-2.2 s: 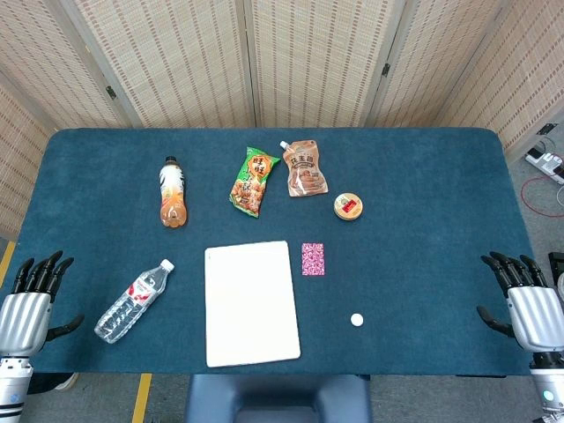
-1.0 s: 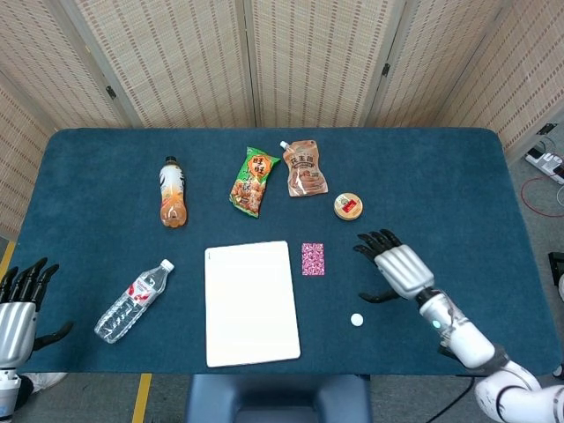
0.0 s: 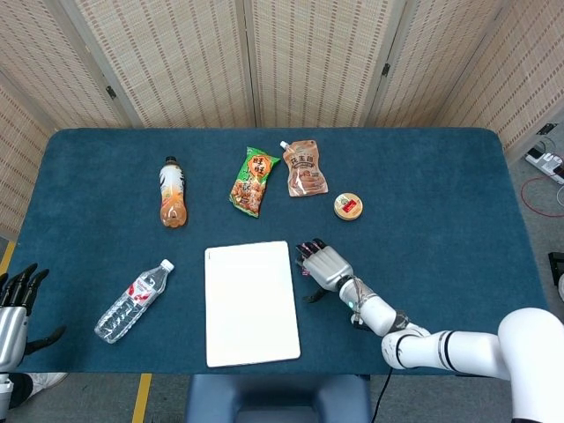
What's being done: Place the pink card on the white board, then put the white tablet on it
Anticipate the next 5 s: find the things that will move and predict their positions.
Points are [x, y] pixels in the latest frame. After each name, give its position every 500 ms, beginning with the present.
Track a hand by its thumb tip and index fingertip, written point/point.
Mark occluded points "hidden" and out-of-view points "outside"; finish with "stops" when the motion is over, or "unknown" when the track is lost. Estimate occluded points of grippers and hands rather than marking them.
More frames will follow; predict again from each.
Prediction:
pink patterned card: [313, 259] [314, 259] [330, 253] [333, 252] [333, 252] [333, 252] [333, 252] [333, 253] [323, 256] [283, 270] [259, 276]
right robot hand: [303, 299]/[296, 262] [308, 300]/[300, 263] [327, 295]/[324, 260] [342, 279]/[329, 238] [344, 270]/[326, 235] [343, 264]/[322, 237] [340, 261]/[320, 240] [338, 260]/[321, 241] [327, 262]/[309, 244] [286, 274]/[267, 257] [269, 279]/[249, 262]

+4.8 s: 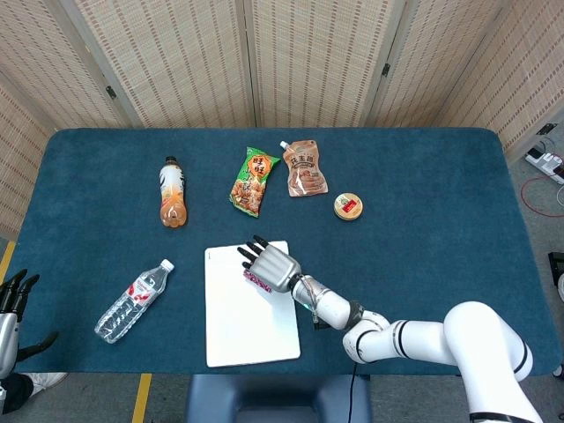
round white tablet: hidden hidden [357, 320] [357, 320] [357, 320] [357, 320] [356, 320] [351, 317] [308, 295] hidden [259, 274]
left robot hand: [57, 332]/[39, 275] [62, 330]/[45, 272] [75, 323]/[61, 265] [83, 322]/[73, 263] [79, 324]/[68, 266] [77, 325]/[64, 267] [75, 325]/[64, 268] [74, 326]/[61, 269] [72, 326]/[59, 269] [67, 328]/[53, 270] [66, 329]/[51, 271]
right robot hand: [264, 279]/[243, 264] [278, 278]/[258, 258] [351, 302]/[331, 284] [368, 321]/[352, 306] [360, 323]/[343, 308] [358, 323]/[342, 309] [356, 322]/[342, 309] [352, 319]/[338, 306] [309, 296]/[294, 283] [271, 279]/[253, 264] [261, 274]/[240, 259]

